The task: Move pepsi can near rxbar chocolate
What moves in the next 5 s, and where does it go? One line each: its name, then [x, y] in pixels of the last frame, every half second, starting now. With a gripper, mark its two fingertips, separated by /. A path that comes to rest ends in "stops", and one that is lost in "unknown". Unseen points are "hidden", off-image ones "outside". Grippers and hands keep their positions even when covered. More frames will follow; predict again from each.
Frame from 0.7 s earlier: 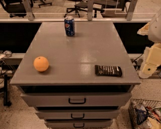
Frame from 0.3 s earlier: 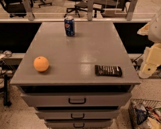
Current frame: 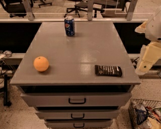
blue pepsi can: [70, 26] [70, 26] [70, 26] [70, 26] [70, 26] [70, 26] [70, 26] [70, 26] [70, 26] [70, 26] [74, 24]
robot gripper: [139, 73]/[136, 30] [123, 59]/[126, 21] [114, 50]/[119, 16] [106, 45]/[114, 14] [93, 40]/[104, 13] [80, 36]/[92, 14] [71, 34]/[82, 16] [65, 32]/[75, 18] [63, 29]/[70, 19] [63, 27]/[67, 21] [67, 25]/[70, 20]

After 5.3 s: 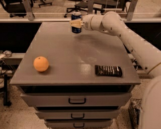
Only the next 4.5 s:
blue pepsi can: [76, 23] [84, 26] [90, 33] [96, 40] [101, 46] [106, 50] [109, 53] stops
robot gripper: [70, 23]/[73, 19] [77, 26]/[80, 21] [83, 34]/[87, 27] [89, 42]/[93, 33] [94, 49]/[98, 38] [99, 54]/[103, 42] [102, 56]/[107, 45] [107, 66]/[118, 39] [112, 62]/[123, 34] [123, 52]/[136, 20]

